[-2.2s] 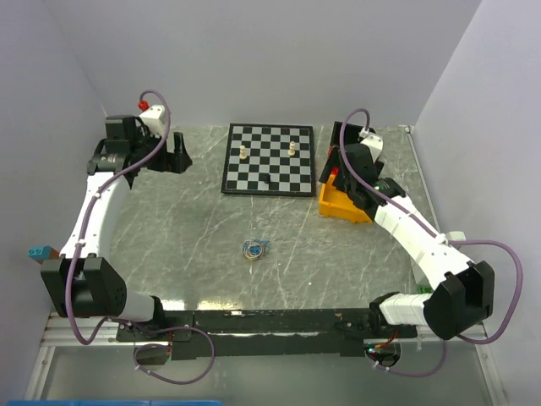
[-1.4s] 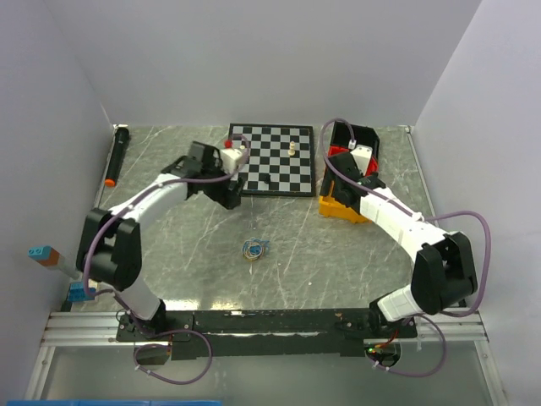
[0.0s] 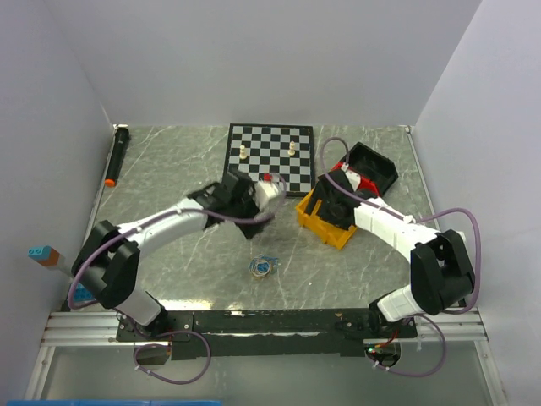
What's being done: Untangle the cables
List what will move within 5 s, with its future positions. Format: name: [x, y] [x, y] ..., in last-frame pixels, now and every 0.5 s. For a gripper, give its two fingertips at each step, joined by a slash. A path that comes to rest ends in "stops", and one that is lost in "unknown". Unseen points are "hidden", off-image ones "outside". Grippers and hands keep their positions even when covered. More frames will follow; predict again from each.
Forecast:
joined yellow, red and black bins: [347, 195] [345, 197] [346, 203] [351, 224] [351, 224] [349, 224] [334, 220] [301, 213] [280, 212] stops
robot's left gripper: [247, 208]/[261, 230] [212, 180]/[232, 196] [191, 175]/[214, 187] [186, 176]/[209, 188] [185, 183]/[208, 195] [185, 183]/[208, 195] [185, 183]/[209, 195] [186, 192]/[209, 203] [182, 195]/[206, 205] [190, 198]/[212, 209] [224, 219]/[238, 239]
robot's right gripper: [310, 213]/[334, 224] [309, 218]/[334, 224] [308, 231]/[320, 231] [280, 217]/[285, 216] [272, 212]/[292, 208] [291, 214]/[301, 212] [281, 212]/[284, 211] [243, 211]/[246, 210] [211, 206]/[225, 202] [253, 209]/[271, 204] [271, 263]/[282, 256]

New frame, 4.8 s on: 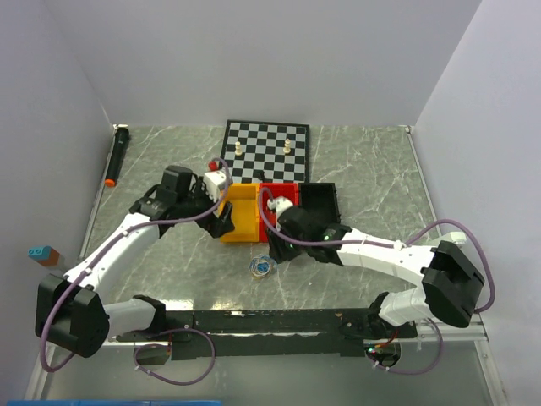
robot's left gripper: [216, 209]/[233, 227] [239, 244]/[248, 266] [247, 251]/[255, 273] [256, 263]/[256, 263] [257, 257]/[257, 258] [257, 255]/[258, 256] [256, 251]/[259, 261] [260, 252]/[262, 261] [261, 260]/[262, 264] [261, 262]/[261, 262] [259, 257]/[259, 257]
robot's right gripper: [270, 254]/[280, 248] [270, 265]/[282, 258] [269, 264]/[275, 260] [278, 268]/[280, 267] [278, 272]/[293, 265] [273, 268]/[286, 261] [271, 266]/[278, 262] [276, 268]/[287, 262] [267, 263]/[280, 256] [268, 264]/[276, 259] [272, 264]/[282, 257]

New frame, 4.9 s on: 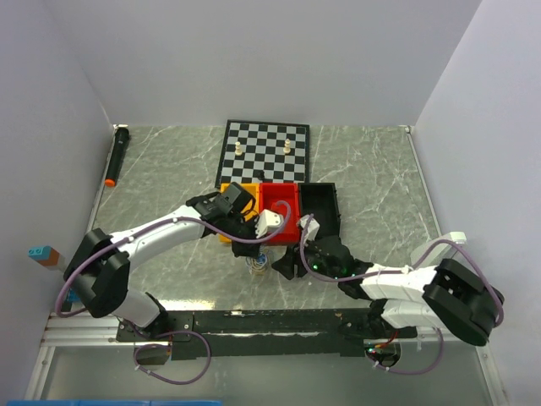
blue cable: [259, 261] [263, 257] [263, 248] [261, 239] [276, 240] [280, 256] [281, 262] [282, 263] [285, 265] [288, 267] [285, 263]
yellow cable: [258, 265] [261, 262] [260, 252] [260, 243] [273, 244] [278, 259] [277, 263] [279, 264] [282, 266] stops
white cable: [257, 262] [260, 260] [260, 251] [259, 242] [268, 241] [275, 256] [276, 258] [278, 258] stops
blue cable: [259, 261] [263, 258] [262, 249] [261, 240] [269, 242] [276, 257] [281, 264] [285, 266] [287, 268] stops
robot's left gripper: [259, 257]/[259, 257] [262, 256]/[262, 256] [264, 250]/[264, 250] [259, 236]/[259, 236] [238, 246]/[238, 247] [219, 262]/[220, 266] [236, 236]/[242, 255] [260, 252]/[262, 266] [269, 262]/[270, 277] [271, 254]/[273, 272] [274, 265]/[274, 265]
robot's right gripper: [272, 264]/[282, 257] [275, 253]/[281, 247] [274, 252]/[276, 249] [282, 245]/[282, 245] [308, 237]/[308, 237] [313, 253]/[313, 253] [303, 272]/[311, 270] [292, 263]/[308, 259] [290, 266]/[296, 263] [293, 267]/[293, 267] [291, 269]/[291, 269]

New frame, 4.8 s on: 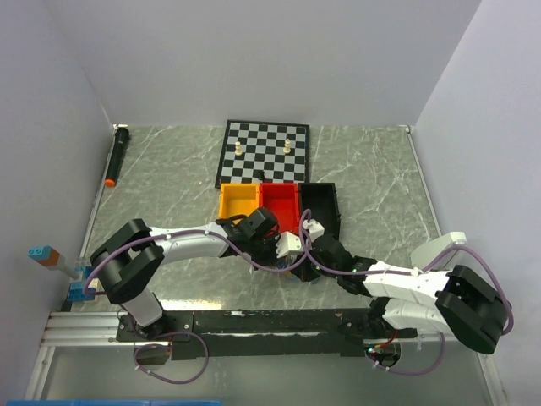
blue cable: [288, 266] [277, 258] [275, 253] [298, 247] [317, 244] [315, 245] [314, 246] [323, 247] stops
yellow cable: [287, 267] [275, 261] [263, 257] [271, 253] [288, 250] [299, 251] [308, 251] [307, 252] [308, 252] [298, 255] [295, 256]
white cable: [282, 263] [272, 257] [261, 254] [263, 255] [269, 255] [270, 253] [270, 251] [266, 252] [266, 252] [258, 253] [249, 255]
blue cable: [294, 271] [280, 269] [267, 269] [269, 263] [284, 257] [296, 255] [307, 253] [315, 263] [315, 263] [303, 265] [300, 269]
robot's left gripper: [274, 264]/[274, 265] [257, 260]/[257, 260] [233, 254]/[233, 254] [210, 265]/[210, 265] [191, 271]/[191, 271] [183, 246]/[189, 267] [243, 216]/[248, 245] [295, 229]/[296, 255] [314, 243]/[314, 267] [310, 251]/[310, 251] [277, 250]/[277, 250]
robot's right gripper: [290, 270]/[290, 270] [297, 265]/[297, 265] [310, 258]/[310, 258] [347, 234]/[347, 234] [386, 227]/[386, 227] [351, 229]/[351, 229] [324, 237]/[324, 237] [340, 237]/[340, 237] [340, 242]/[340, 242] [343, 244]/[343, 244] [353, 243]/[353, 243]

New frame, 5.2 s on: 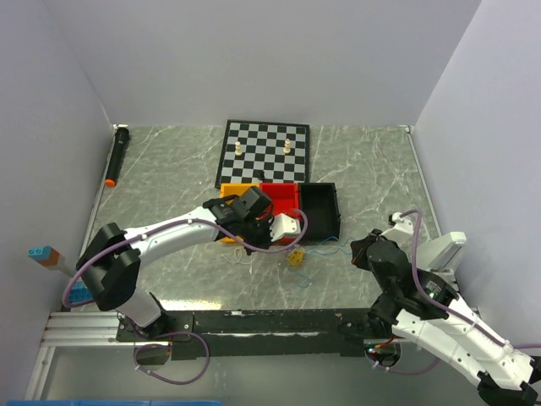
blue cable: [323, 250] [324, 251] [319, 252] [314, 252] [313, 248] [330, 230] [334, 208] [339, 186] [337, 172] [330, 165] [326, 179]
yellow cable: [295, 256] [295, 256] [288, 257] [279, 258] [257, 260] [241, 262] [243, 260] stops
white cable: [246, 255] [246, 255] [243, 255] [239, 255] [237, 258] [235, 259] [237, 258] stops
blue cable: [299, 271] [299, 271] [290, 270] [278, 270] [258, 267] [242, 266] [241, 269] stops
robot's left gripper: [267, 250]/[267, 250] [292, 242]/[293, 259] [296, 256]/[296, 262] [281, 261]/[281, 262] [247, 258]/[247, 258] [223, 269]/[223, 269] [226, 262]/[226, 262] [238, 253]/[239, 254] stops
robot's right gripper: [352, 244]/[352, 244] [350, 244]/[350, 244] [350, 245]/[350, 245] [353, 246]/[353, 246] [363, 241]/[363, 241] [393, 227]/[393, 227] [398, 206]/[398, 206] [370, 165]/[370, 165] [357, 142]/[357, 142] [360, 125]/[360, 125] [344, 156]/[344, 156]

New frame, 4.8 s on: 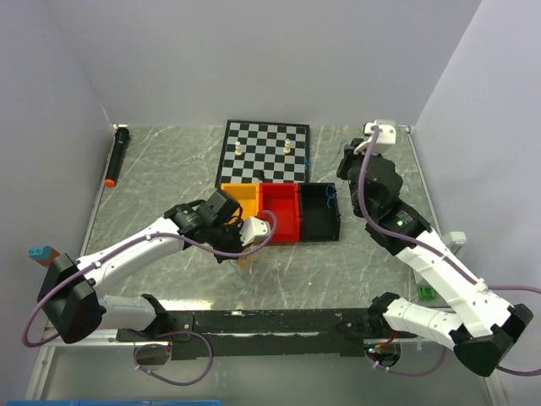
blue cable: [327, 173] [323, 193] [316, 210] [315, 218] stops
yellow cable: [244, 257] [245, 259] [246, 260] [247, 261] [250, 260] [255, 256] [257, 255] [255, 256] [251, 257] [246, 258] [290, 253]
white cable: [241, 256] [242, 257] [243, 258] [243, 258] [246, 258] [251, 257] [254, 258] [251, 258] [247, 258] [243, 258] [272, 259]
blue cable: [239, 272] [240, 273] [241, 274] [242, 276] [245, 276] [251, 273] [253, 272] [250, 272] [245, 271] [240, 271] [283, 260]
robot's left gripper: [238, 257]/[238, 257] [238, 257]/[238, 258] [240, 259]/[240, 259] [240, 260]/[240, 261] [243, 260]/[243, 261] [247, 257]/[247, 258] [251, 256]/[251, 257] [251, 256]/[251, 257] [250, 252]/[250, 252] [236, 254]/[237, 255] [222, 262]/[223, 270]
robot's right gripper: [347, 146]/[347, 146] [344, 184]/[344, 184] [325, 188]/[325, 188] [316, 198]/[316, 198] [301, 190]/[321, 193] [300, 208]/[319, 206] [270, 255]/[279, 248] [262, 259]/[266, 255] [274, 255]/[274, 255] [309, 251]/[309, 251] [345, 235]/[345, 235]

